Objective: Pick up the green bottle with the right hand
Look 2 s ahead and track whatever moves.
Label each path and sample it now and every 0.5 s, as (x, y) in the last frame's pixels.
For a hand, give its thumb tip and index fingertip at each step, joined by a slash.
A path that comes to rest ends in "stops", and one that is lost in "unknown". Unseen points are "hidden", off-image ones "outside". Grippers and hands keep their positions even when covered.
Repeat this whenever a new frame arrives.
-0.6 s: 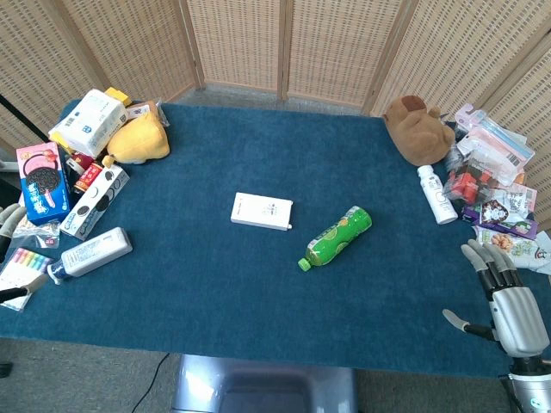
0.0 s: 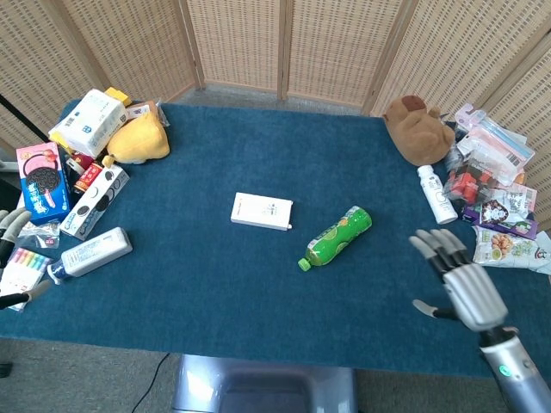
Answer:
green bottle: (337, 237) (337, 237) (337, 237) (340, 239) (350, 246)
right robot hand: (414, 302)/(410, 238) (359, 280)/(324, 233) (347, 259)/(311, 222) (344, 261)/(317, 235) (347, 263)/(327, 239)

